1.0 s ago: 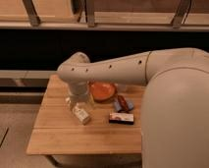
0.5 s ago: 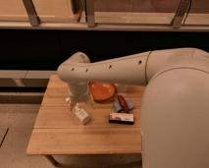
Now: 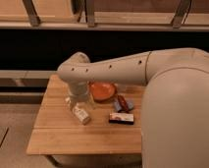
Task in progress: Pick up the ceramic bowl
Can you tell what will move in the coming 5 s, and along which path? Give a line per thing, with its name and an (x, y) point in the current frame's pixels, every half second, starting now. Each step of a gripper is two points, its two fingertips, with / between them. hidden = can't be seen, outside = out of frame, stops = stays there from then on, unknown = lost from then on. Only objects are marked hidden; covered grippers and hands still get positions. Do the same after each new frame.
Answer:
robot's right gripper: (73, 111)/(93, 108) (73, 111)/(93, 108) (73, 111)/(93, 108) (75, 103)/(94, 100) (90, 79)/(108, 73) (88, 82)/(105, 76) (86, 88)/(102, 83) (89, 91)/(104, 87) (81, 96)/(93, 91) (82, 98)/(93, 93) (90, 97)/(93, 96)

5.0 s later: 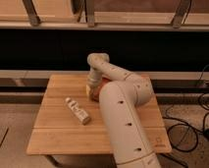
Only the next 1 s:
orange ceramic bowl: (103, 90) (104, 89) (107, 78)
robot's right gripper: (90, 97)/(93, 96) (92, 93)/(93, 92) (94, 73)/(95, 73)

